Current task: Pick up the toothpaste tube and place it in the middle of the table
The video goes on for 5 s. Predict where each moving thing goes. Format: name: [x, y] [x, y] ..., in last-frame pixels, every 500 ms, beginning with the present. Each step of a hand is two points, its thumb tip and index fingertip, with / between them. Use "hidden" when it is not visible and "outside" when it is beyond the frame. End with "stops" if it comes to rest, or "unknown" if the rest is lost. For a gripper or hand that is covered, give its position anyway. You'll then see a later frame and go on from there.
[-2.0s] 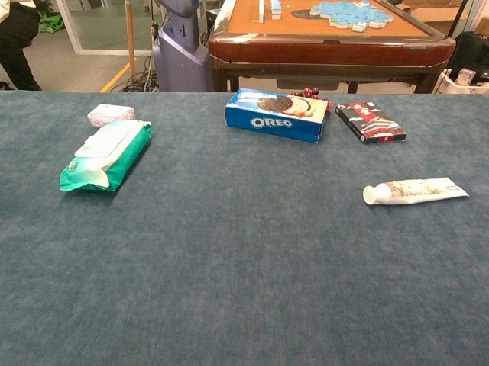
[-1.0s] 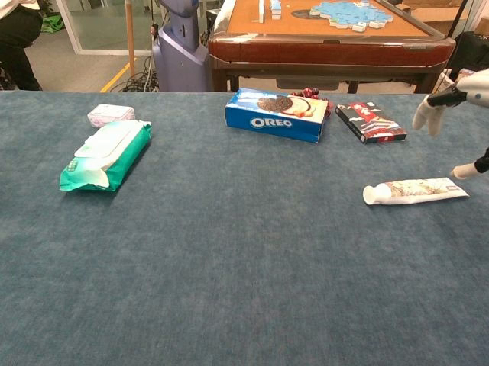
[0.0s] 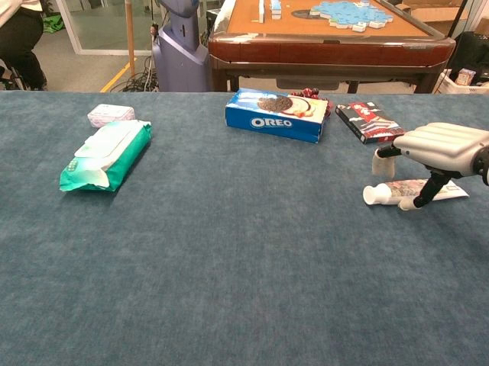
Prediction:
white floral toothpaste tube: [415, 191] [414, 190] [419, 192] [405, 188] [367, 170] [326, 159] [298, 161] [277, 166] [264, 171] [263, 167] [256, 162]
left robot hand: outside outside outside outside outside [21, 175]/[82, 109] [73, 202]/[155, 141] [103, 222]/[194, 163] [112, 235]/[202, 181] [107, 247]/[201, 194] [101, 256]/[195, 205]
right robot hand: [400, 205]/[377, 174] [396, 204]/[379, 179] [400, 202]/[388, 181] [379, 195]/[369, 175] [341, 176]/[329, 157] [301, 168]/[284, 151] [273, 174]/[255, 159] [252, 181]/[234, 165] [238, 188]/[221, 172] [233, 189]/[215, 173] [226, 193]/[208, 175]

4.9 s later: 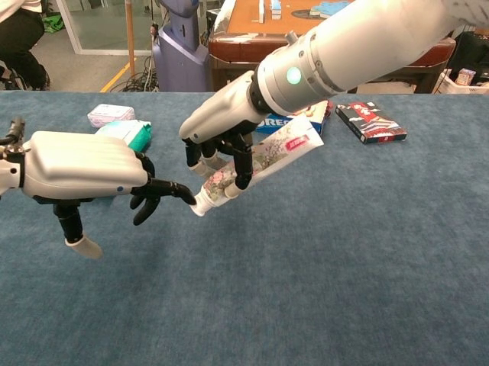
white floral toothpaste tube: [258, 163] [251, 159] [248, 158] [247, 157] [243, 157] [241, 155] [245, 142] [282, 130] [299, 168] [278, 191] [257, 202]
left robot hand: [101, 255]/[195, 204] [99, 259]/[193, 208] [104, 262]/[196, 212] [104, 261]/[196, 211] [101, 259]/[182, 218] [98, 259]/[174, 222] [91, 252]/[171, 208] [61, 226]/[149, 163] [23, 218]/[108, 148] [3, 210]/[83, 135] outside
right robot hand: [227, 193]/[209, 175] [220, 192]/[205, 175] [218, 193]/[203, 176] [214, 191]/[200, 175] [209, 189]/[197, 173] [206, 186]/[194, 169] [205, 172]/[195, 152] [243, 152]/[234, 131] [287, 176]/[272, 144] [310, 181]/[267, 128] [390, 153]/[338, 78]

